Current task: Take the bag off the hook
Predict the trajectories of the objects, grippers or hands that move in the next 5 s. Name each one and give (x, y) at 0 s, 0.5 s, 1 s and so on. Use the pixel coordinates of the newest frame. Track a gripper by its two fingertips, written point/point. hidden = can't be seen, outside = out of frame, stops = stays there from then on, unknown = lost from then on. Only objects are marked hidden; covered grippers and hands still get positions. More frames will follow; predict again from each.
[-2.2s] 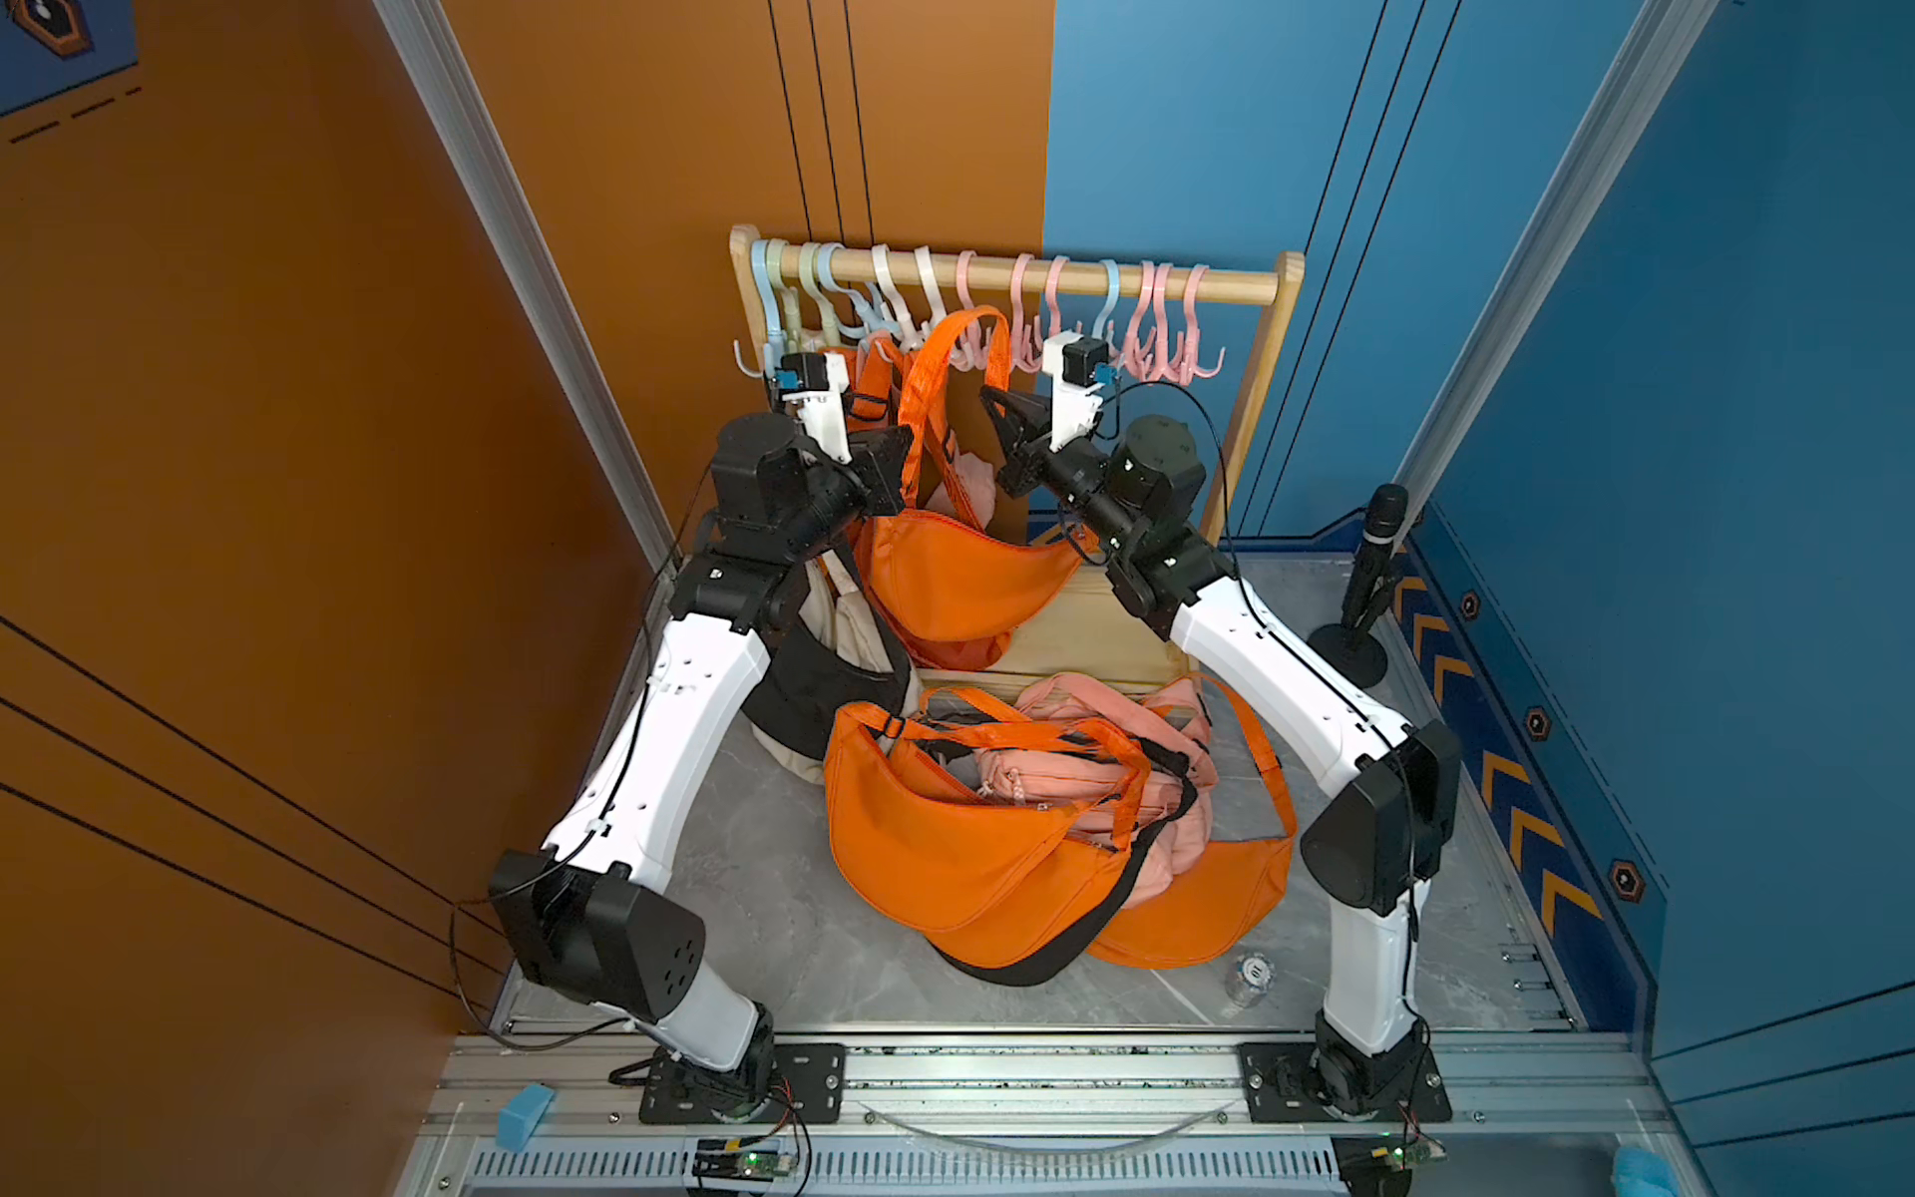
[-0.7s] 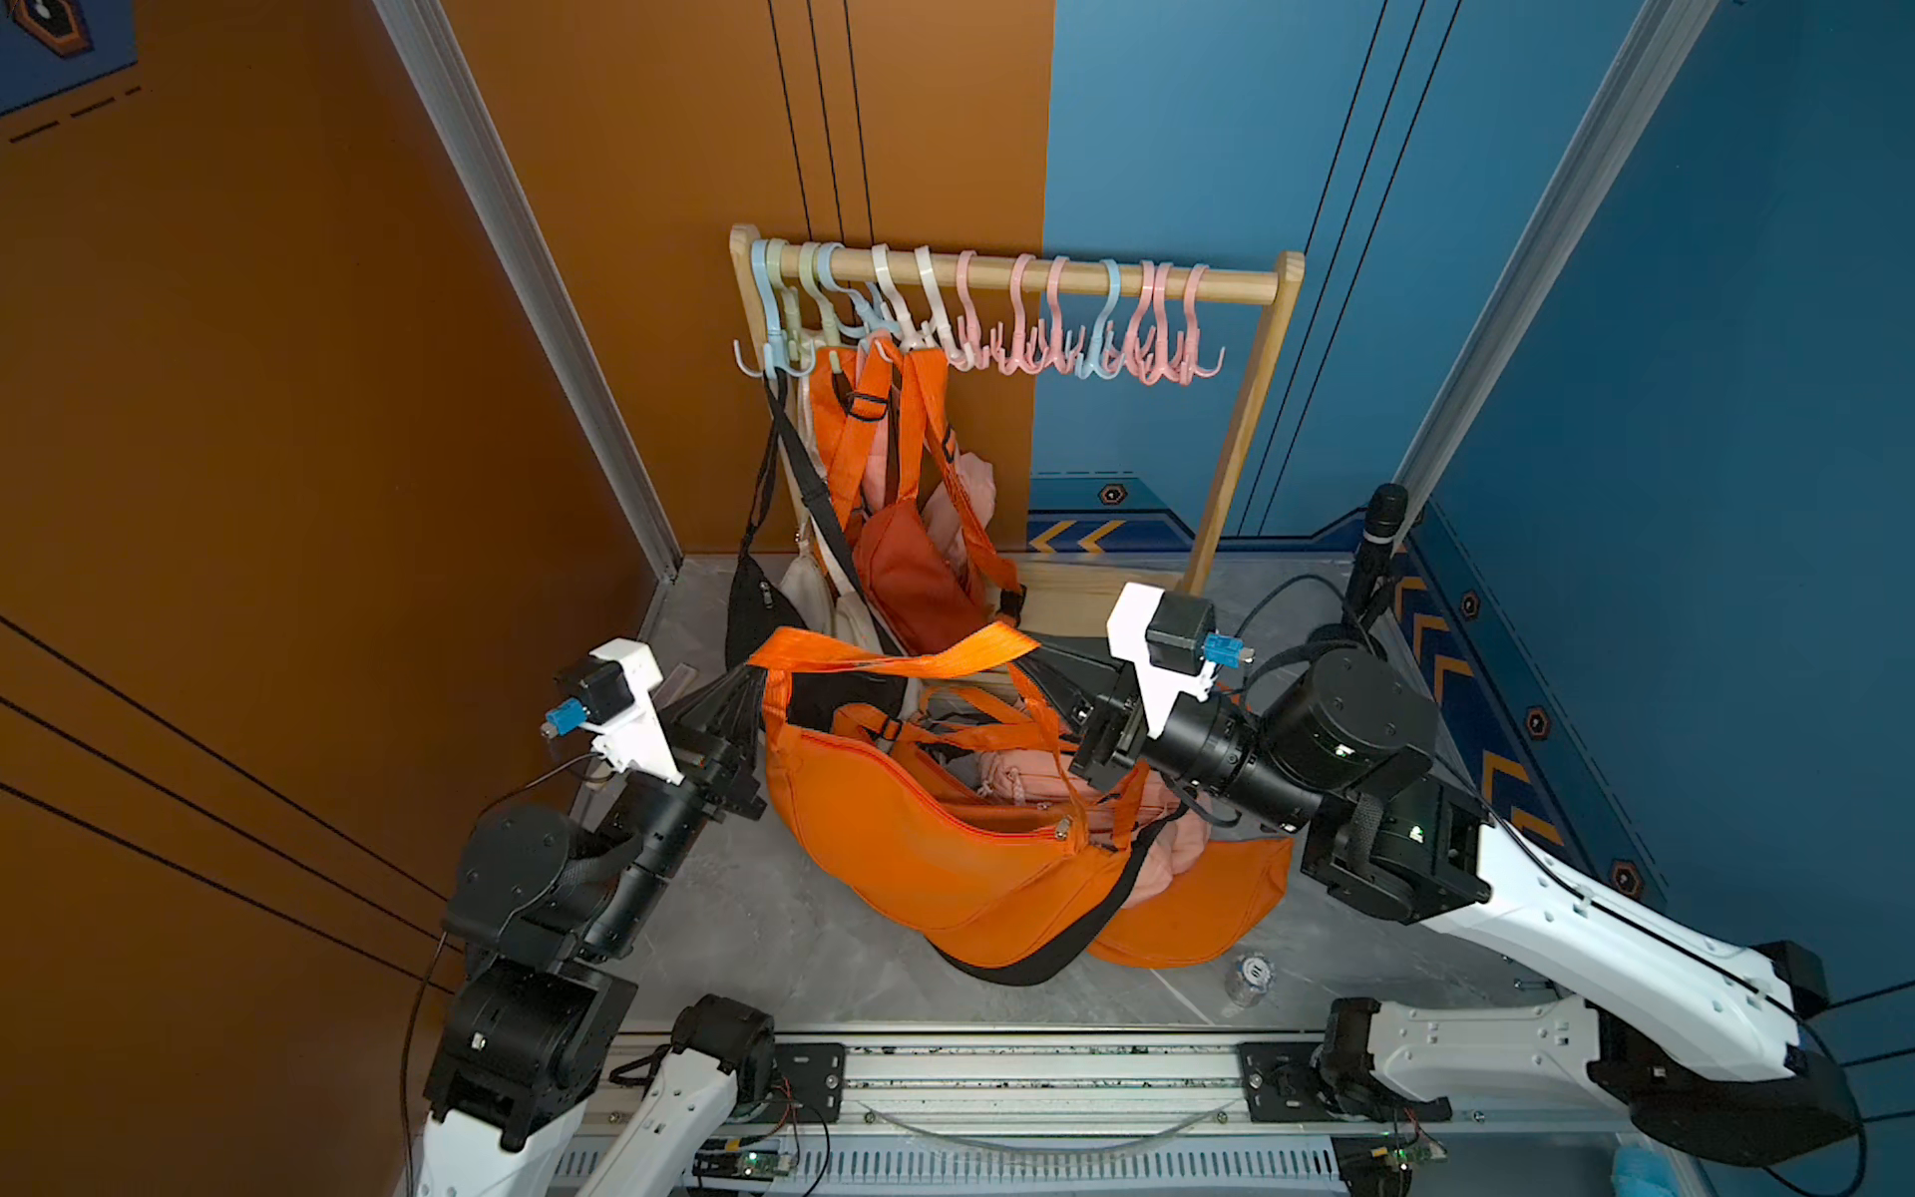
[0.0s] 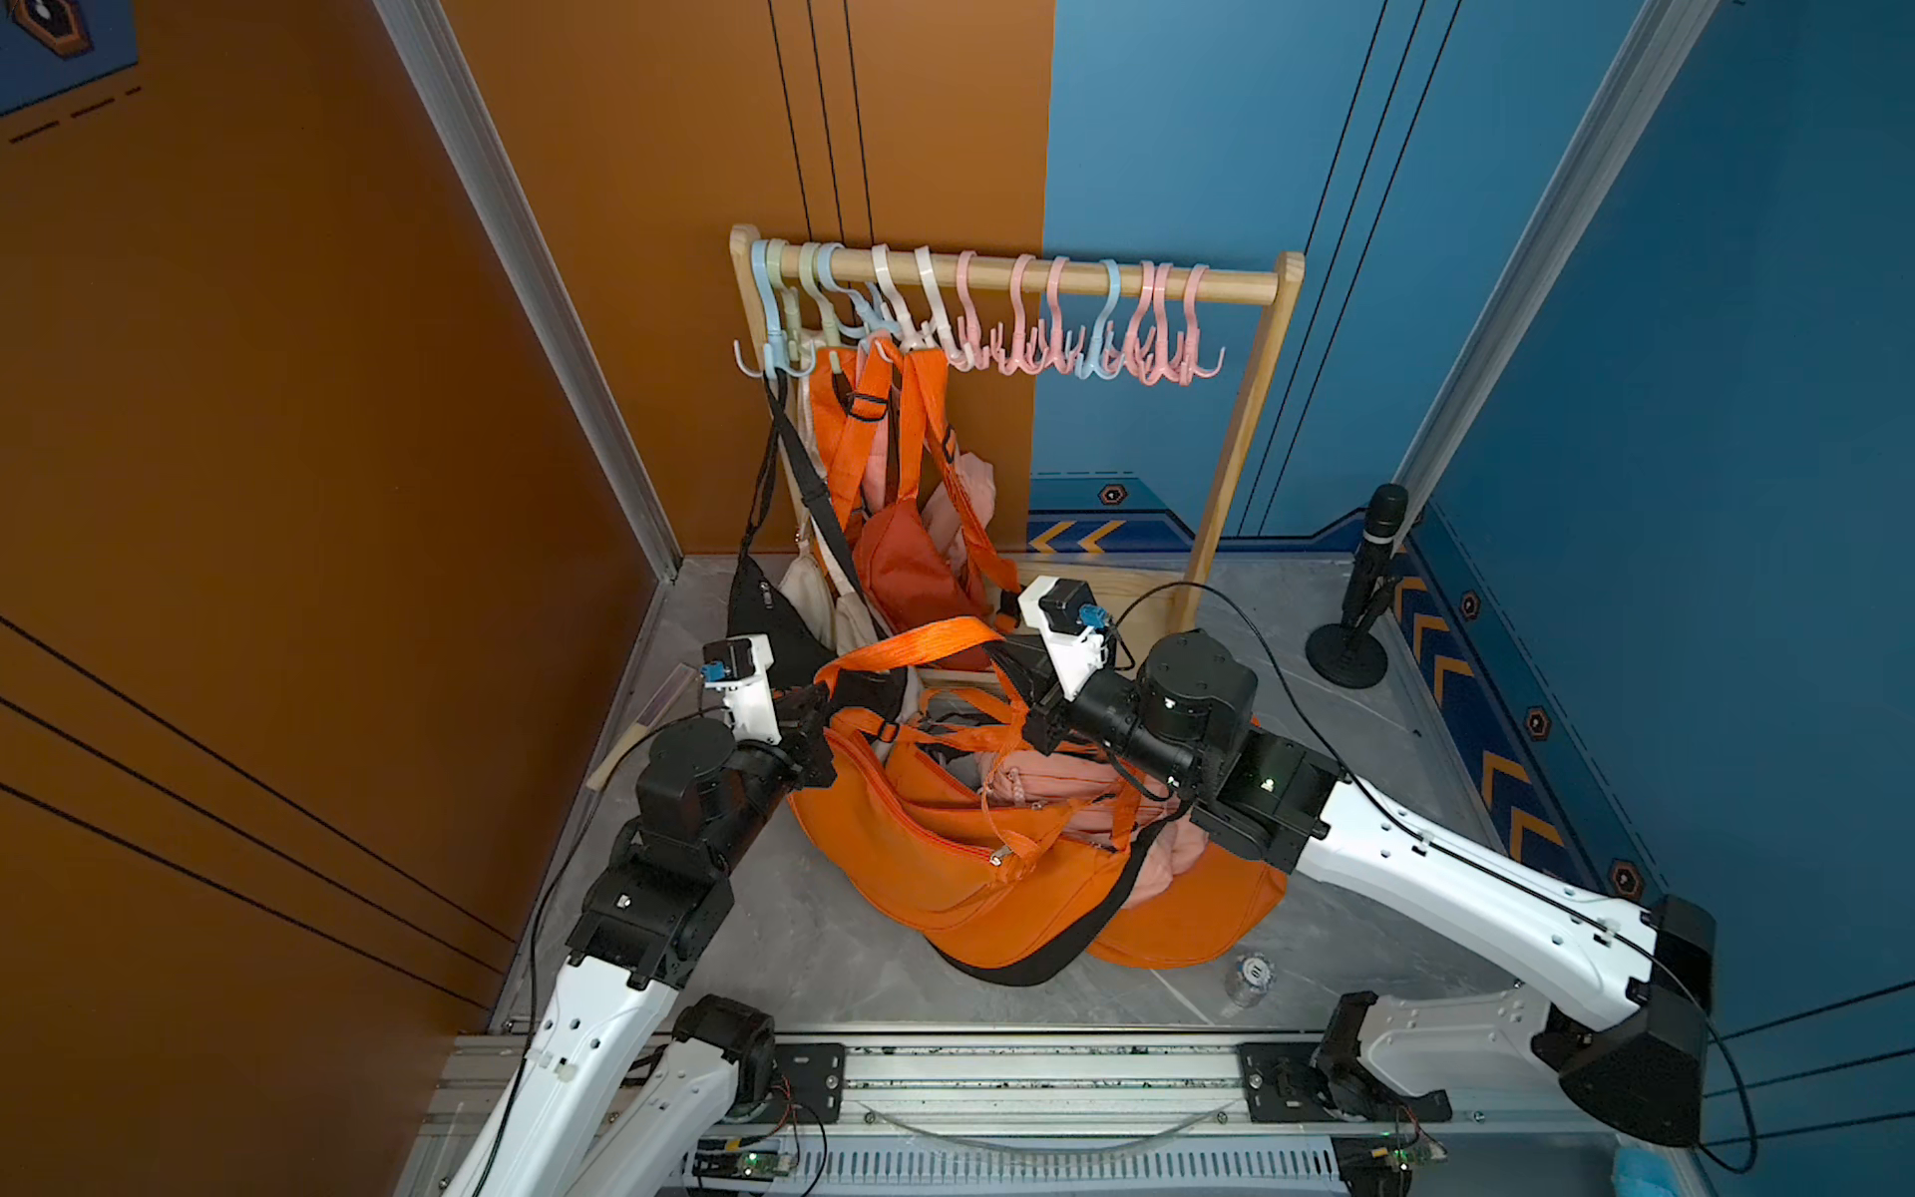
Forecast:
bright orange sling bag: (910, 817) (910, 829) (910, 835) (907, 836) (895, 835) (886, 850) stops
robot's left gripper: (825, 688)/(827, 688) (865, 688)/(866, 688) (857, 700)/(898, 696) (808, 660)/(885, 654) (754, 612)/(830, 593) (731, 557)/(796, 534) (732, 510)/(763, 496) (762, 495)/(808, 480) (697, 494)/(752, 469) (708, 499)/(758, 476) (829, 570)/(881, 554)
robot's right gripper: (984, 641)/(987, 639) (1031, 632)/(1034, 630) (1070, 642)/(1097, 635) (1078, 629)/(1143, 621) (1060, 668)/(1127, 650) (1033, 712)/(1095, 686) (935, 636)/(987, 603) (885, 589)/(938, 554) (824, 581)/(873, 549) (821, 573)/(853, 555) (901, 568)/(950, 546)

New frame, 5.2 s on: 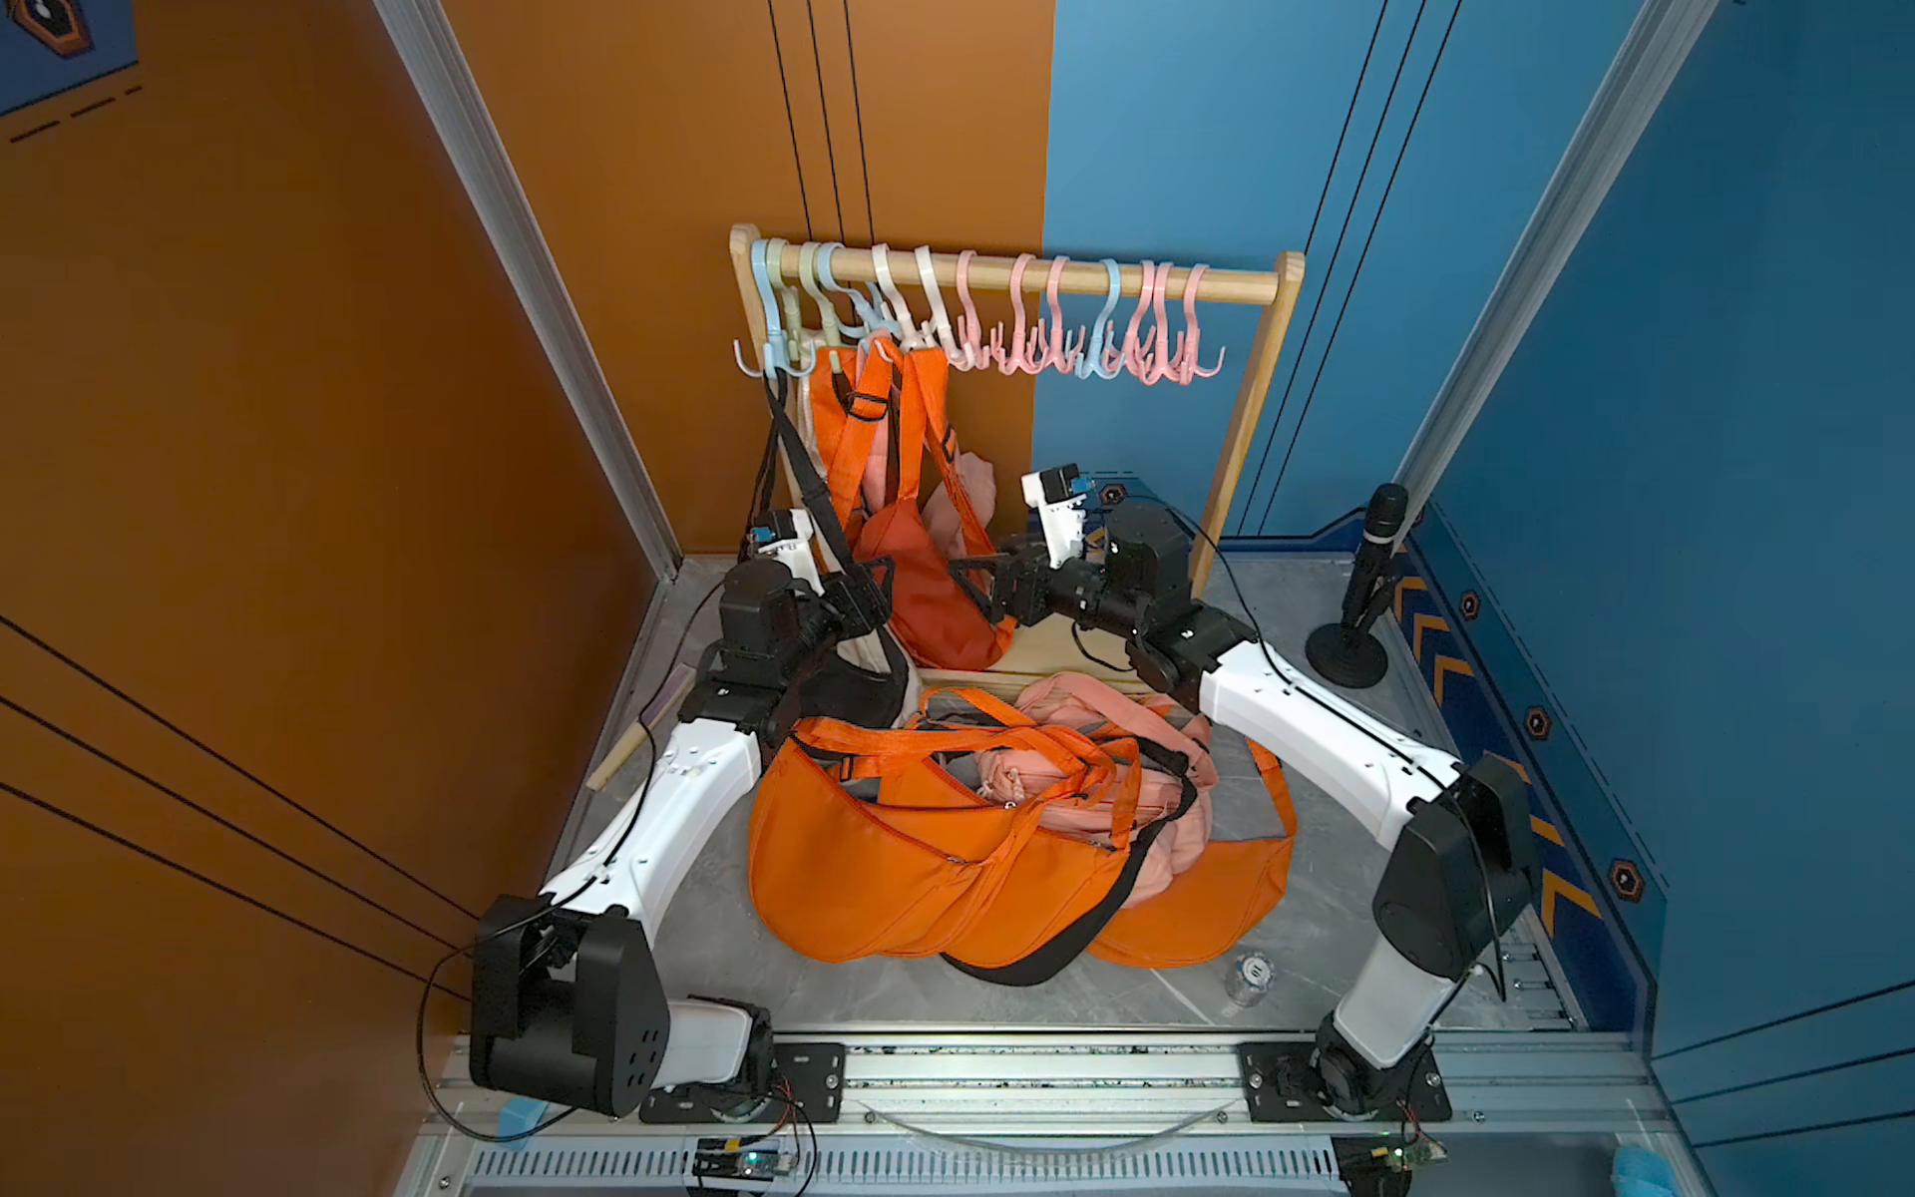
black sling bag: (811, 640) (811, 637) (775, 619) (846, 612) (843, 603) (808, 596) (800, 600) (765, 622) (752, 630) (770, 627) (772, 632)
robot's left gripper: (844, 577)/(890, 563) (853, 564)/(854, 564) (797, 505)/(798, 505) (903, 461)/(904, 461) (854, 500)/(855, 500) (791, 568)/(793, 568) (788, 571)/(790, 571) (699, 554)/(700, 553) (658, 524)/(660, 524) (717, 538)/(799, 524) (782, 549)/(857, 541)
robot's right gripper: (950, 568)/(1000, 546) (981, 585)/(1032, 562) (945, 552)/(993, 528) (960, 538)/(1009, 517) (956, 508)/(1003, 487) (866, 526)/(900, 508) (821, 513)/(857, 492) (788, 505)/(829, 488) (839, 514)/(877, 500) (871, 502)/(918, 482) (904, 538)/(953, 514)

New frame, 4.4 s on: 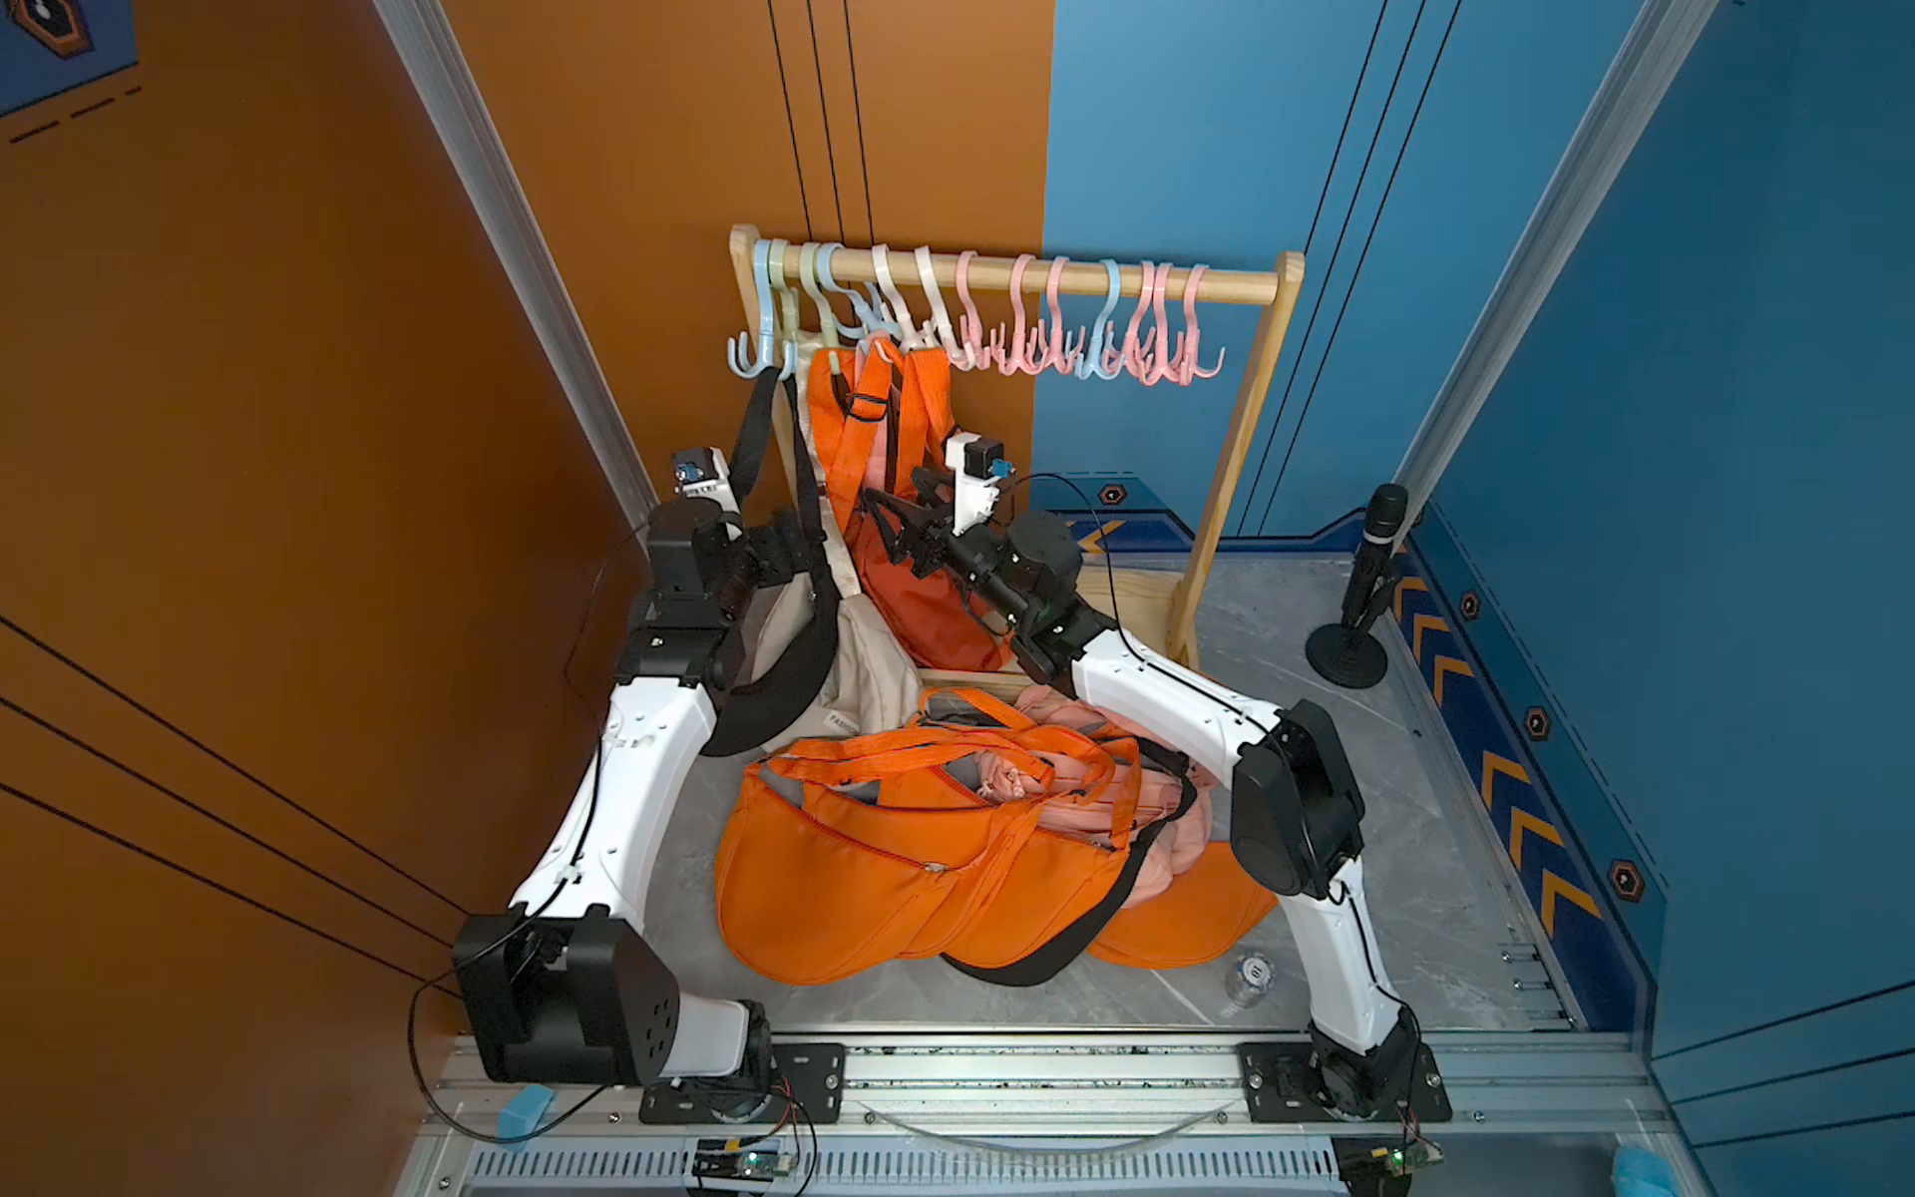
black sling bag: (769, 625) (772, 631) (774, 636) (776, 632) (777, 625) (779, 619) (796, 612) (831, 600) (854, 595) stops
robot's left gripper: (716, 524)/(789, 510) (793, 550)/(870, 546) (746, 539)/(814, 525) (776, 481)/(829, 472) (812, 469)/(814, 469) (816, 467)/(819, 467) (842, 471)/(843, 471) (901, 434)/(902, 434) (893, 450)/(895, 450) stops
robot's right gripper: (867, 493)/(912, 473) (891, 538)/(940, 514) (933, 535)/(982, 510) (949, 549)/(997, 525) (958, 547)/(1006, 524) (953, 549)/(1003, 525) (950, 547)/(999, 522) (960, 514)/(1010, 480) (903, 509)/(939, 470) (869, 514)/(897, 470) (868, 489)/(889, 452)

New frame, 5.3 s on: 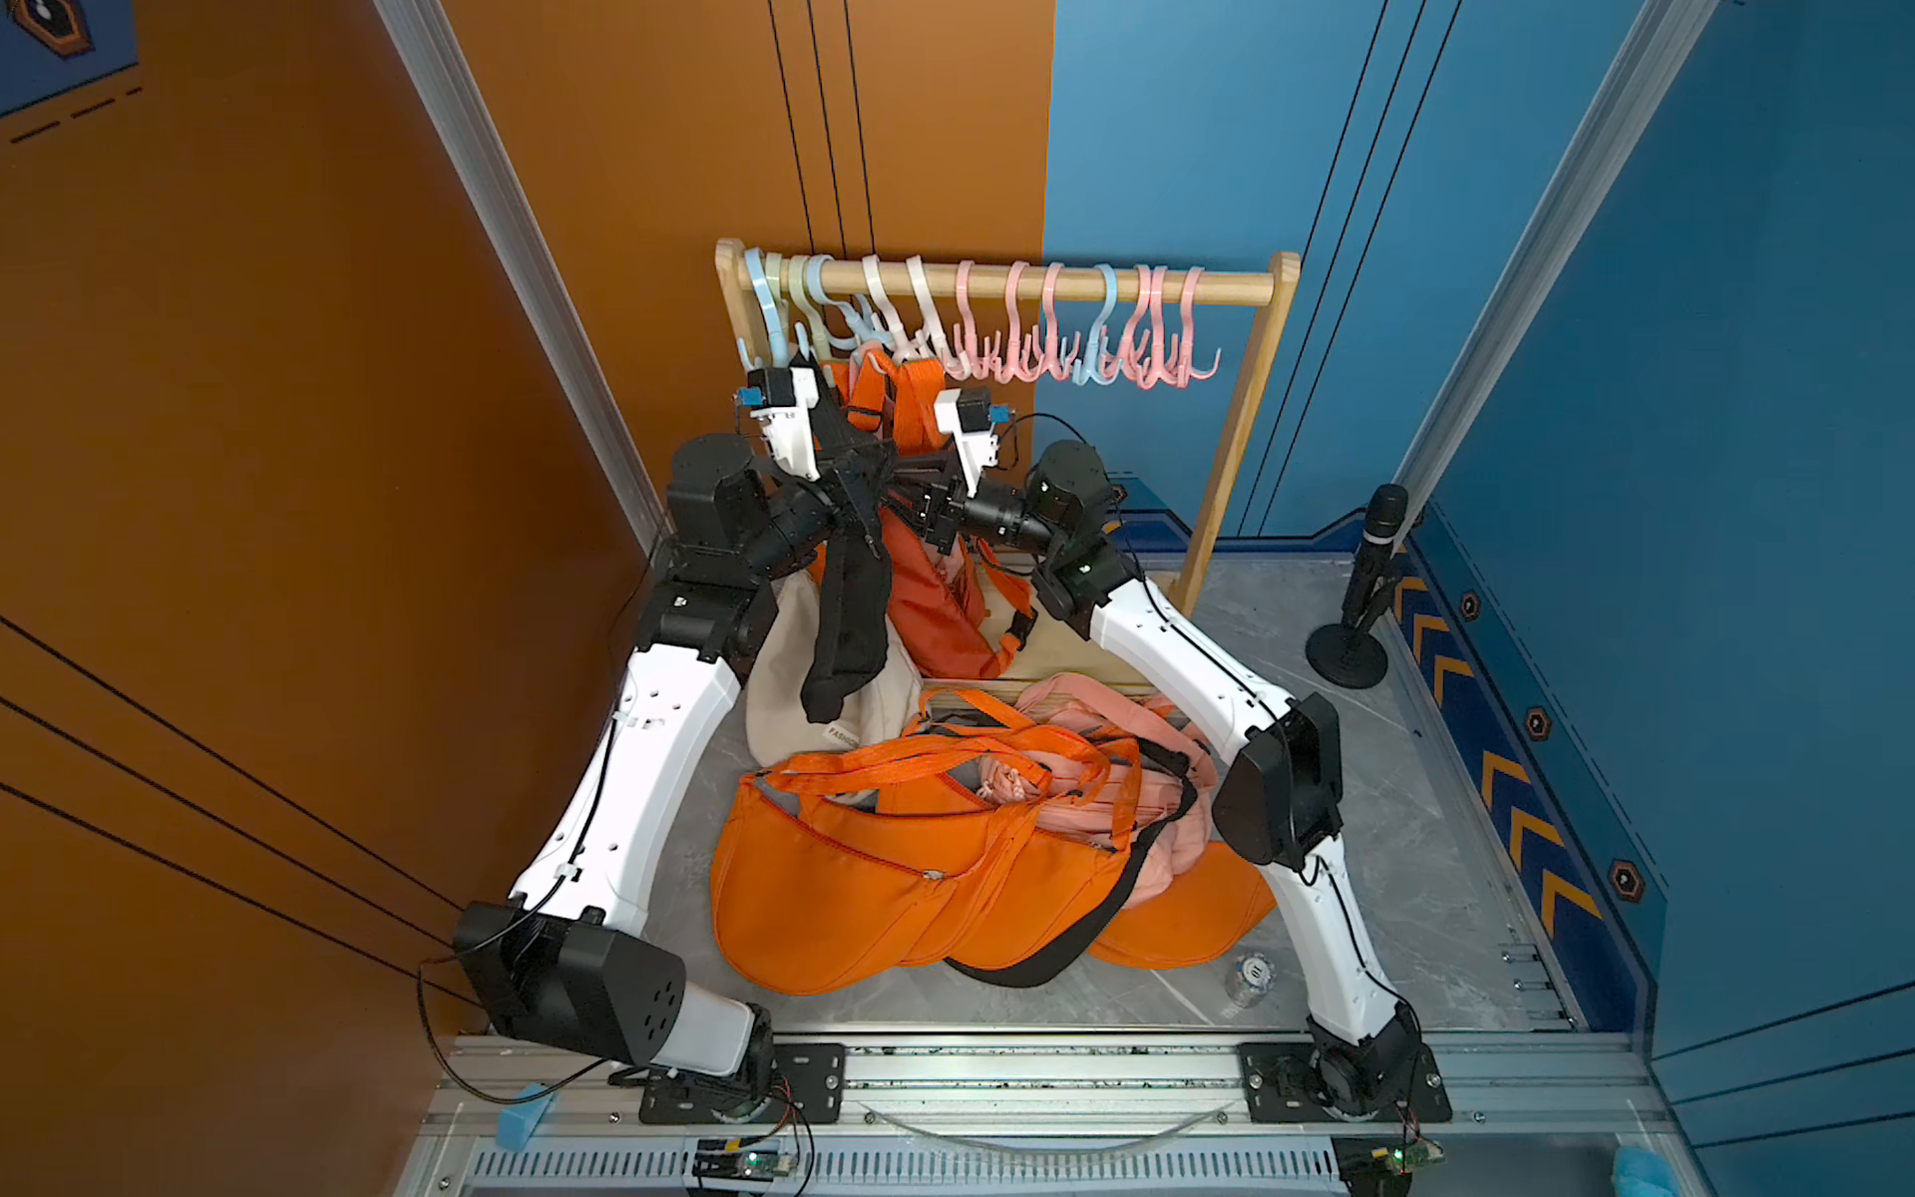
black sling bag: (847, 587) (840, 607) (852, 609) (857, 611) (856, 608) (855, 599) (841, 568) (847, 561) (844, 588) (832, 742) (833, 835)
robot's left gripper: (897, 449)/(898, 448) (863, 495)/(889, 491) (772, 542)/(822, 533) (779, 521)/(836, 500) (812, 449)/(826, 441) (812, 398)/(813, 398) (812, 345)/(813, 344) (832, 296)/(833, 296) (821, 353)/(822, 353) (735, 473)/(737, 473) (637, 602)/(639, 602)
robot's right gripper: (865, 478)/(870, 467) (874, 497)/(875, 496) (908, 478)/(909, 477) (907, 484)/(908, 483) (909, 494)/(910, 493) (908, 491)/(909, 490) (895, 471)/(896, 470) (912, 468)/(913, 467) (938, 512)/(939, 510) (916, 680)/(917, 677) (868, 833)/(870, 829)

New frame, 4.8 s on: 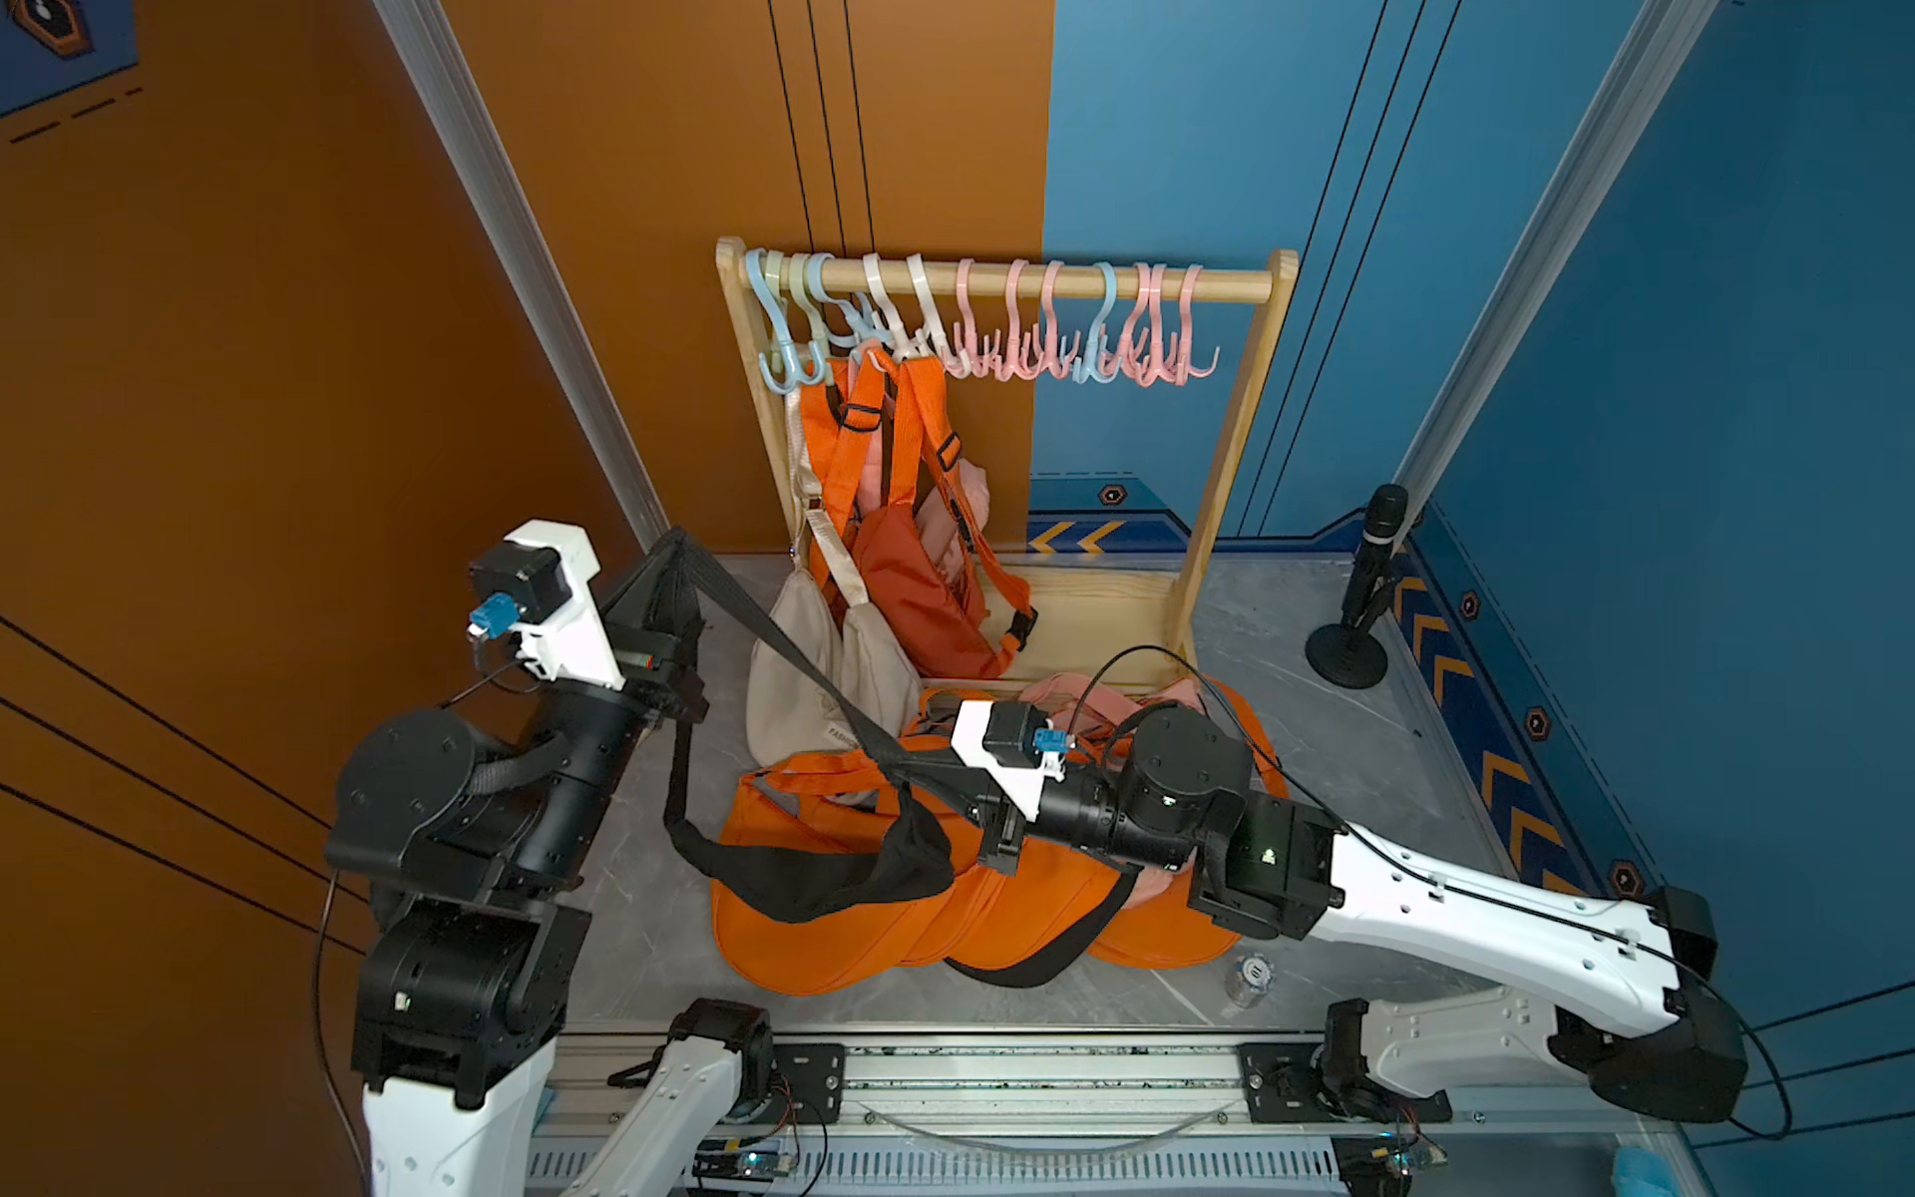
black sling bag: (826, 829) (841, 841) (856, 853) (883, 844) stops
robot's left gripper: (676, 545)/(678, 545) (629, 621)/(631, 621) (777, 604)/(778, 604) (885, 639)/(886, 639) (883, 637)/(930, 640) (838, 596)/(917, 595) (833, 526)/(913, 525) (821, 603)/(903, 601) (812, 618)/(897, 617) (826, 610)/(909, 612) (875, 508)/(919, 513)
robot's right gripper: (891, 769)/(892, 765) (858, 850)/(859, 846) (924, 772)/(925, 769) (997, 766)/(999, 765) (1027, 744)/(1054, 734) (1015, 719)/(1084, 693) (985, 595)/(1052, 566) (954, 523)/(994, 502) (951, 489)/(969, 481) (963, 487)/(965, 486) (991, 474)/(993, 473)

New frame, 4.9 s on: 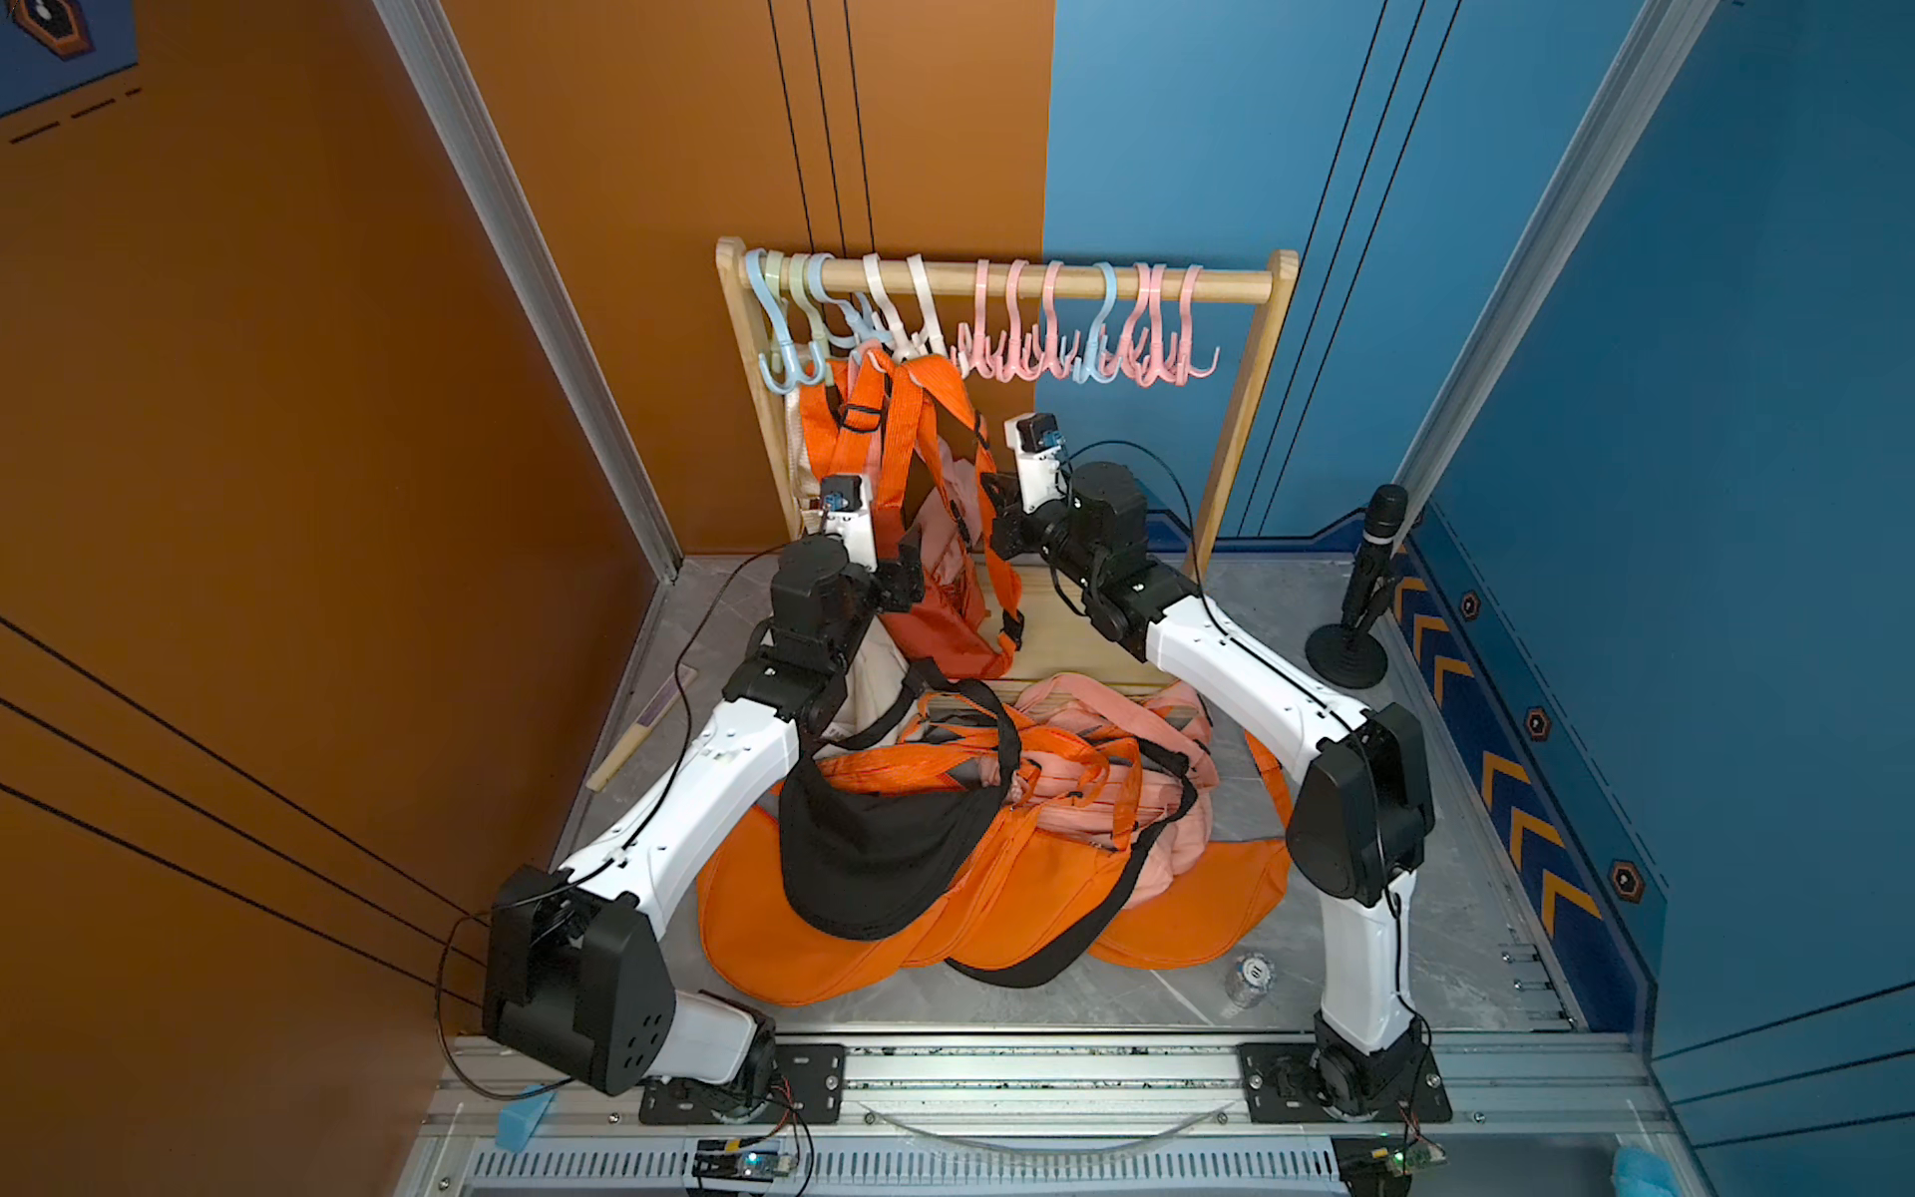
rust-red bag with orange strap: (939, 584) (939, 584) (939, 584) (934, 584) (930, 575) (919, 557) (907, 596) (805, 796) (848, 856) (868, 885) (869, 887)
robot's left gripper: (859, 525)/(918, 530) (874, 472)/(935, 481) (886, 449)/(929, 457) (902, 441)/(904, 441) (904, 430)/(906, 431) (884, 383)/(886, 384) (811, 440)/(812, 440) (680, 656)/(682, 657) (775, 713)/(777, 713) (821, 748)/(825, 747) (795, 704)/(858, 695)
robot's right gripper: (984, 477)/(986, 476) (1010, 478)/(1012, 477) (1016, 468)/(1018, 467) (1014, 469)/(1016, 468) (1009, 455)/(1011, 455) (978, 439)/(981, 438) (979, 466)/(982, 463) (925, 665)/(927, 661) (921, 646)/(923, 644) (987, 658)/(990, 656) (997, 634)/(1050, 618)

